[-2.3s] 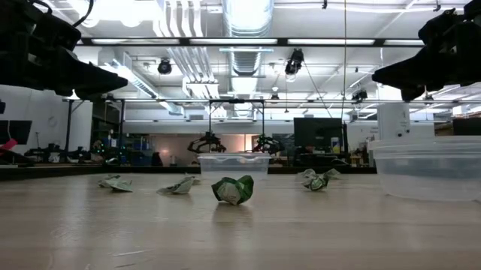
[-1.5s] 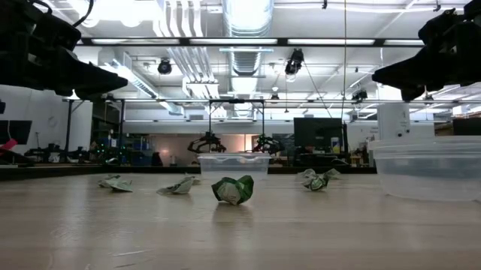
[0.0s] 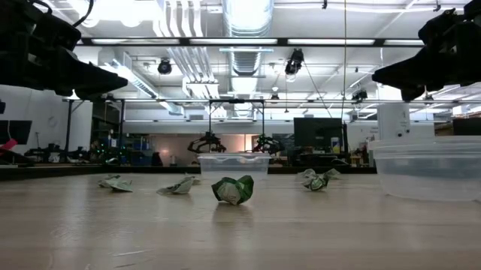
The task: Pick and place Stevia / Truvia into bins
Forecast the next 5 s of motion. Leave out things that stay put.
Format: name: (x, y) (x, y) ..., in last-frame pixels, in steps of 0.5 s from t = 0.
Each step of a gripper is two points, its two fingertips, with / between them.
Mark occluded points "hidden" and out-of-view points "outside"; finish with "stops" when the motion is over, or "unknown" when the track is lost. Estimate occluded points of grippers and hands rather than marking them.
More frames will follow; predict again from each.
robot's right gripper: (375, 76)/(373, 78) (374, 67)/(372, 69) outside (395, 16)/(396, 20) (378, 18)/(379, 20) (361, 17)/(361, 18) (353, 34)/(352, 35) (344, 84)/(343, 85) (332, 111)/(331, 112) (331, 116)/(329, 117) (336, 139)/(331, 143)

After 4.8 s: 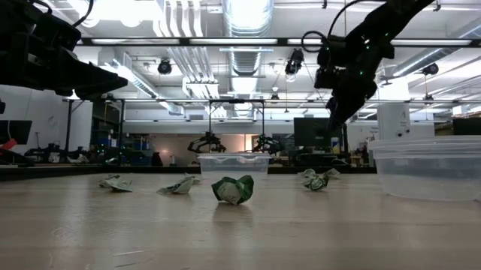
crumpled green and white sweetener packet: (331, 175) (331, 175) (331, 175) (330, 175) (330, 175) (327, 174) (319, 165) (307, 154) (326, 127) (352, 105) (382, 87)
robot's right gripper: (333, 129)/(329, 131) (343, 153)/(336, 158) (341, 171)/(335, 175) (332, 175)/(326, 176) (335, 181)/(331, 181) (335, 182)/(335, 182) (318, 165)/(318, 165) (302, 152)/(302, 152) (318, 126)/(318, 126) (352, 101)/(352, 101) (381, 83)/(381, 83)

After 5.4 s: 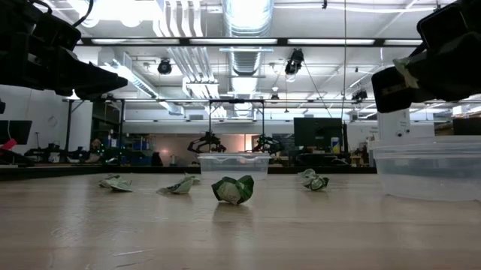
crumpled green and white sweetener packet: (406, 73) (406, 73) (408, 78) (415, 120) (422, 162) (425, 179) stops
robot's right gripper: (401, 73)/(401, 73) (402, 74)/(401, 74) (404, 79)/(403, 79) (411, 75)/(396, 81) (422, 70)/(384, 85) (416, 54)/(369, 74) (352, 94)/(337, 104) (327, 118)/(337, 121) (301, 76)/(313, 82) (305, 104)/(320, 111) (300, 137)/(314, 140)

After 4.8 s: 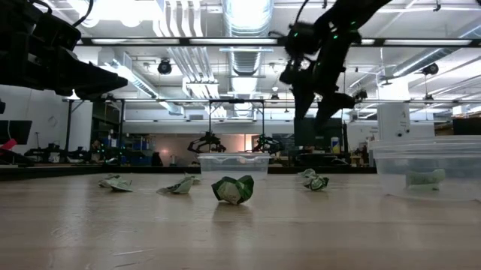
crumpled green and white sweetener packet: (307, 175) (307, 175) (307, 175) (307, 175) (307, 175) (307, 174) (303, 166) (299, 158) (319, 124) (362, 97) (382, 86)
robot's right gripper: (300, 122)/(315, 128) (301, 150)/(315, 151) (302, 160)/(317, 160) (307, 181)/(321, 180) (304, 175)/(317, 175) (307, 178)/(317, 177) (311, 177)/(311, 177) (300, 164)/(300, 164) (314, 124)/(314, 124) (350, 92)/(350, 93) (401, 79)/(400, 79)

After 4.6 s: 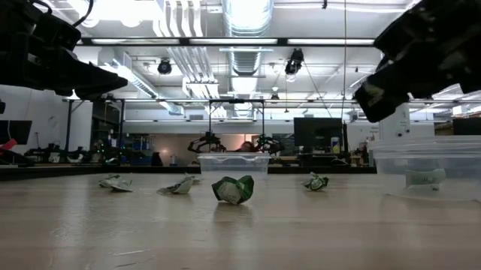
crumpled green and white sweetener packet: (371, 92) (384, 84) (396, 83) (403, 102) (416, 121) (443, 181) (456, 184) stops
robot's right gripper: (364, 85)/(364, 85) (399, 79)/(398, 80) (391, 82)/(390, 82) (394, 98)/(393, 99) (397, 98)/(377, 107) (377, 103)/(353, 115) (376, 99)/(349, 111) (324, 78)/(314, 84) (310, 74)/(305, 81) (342, 55)/(332, 65) (366, 47)/(353, 58)

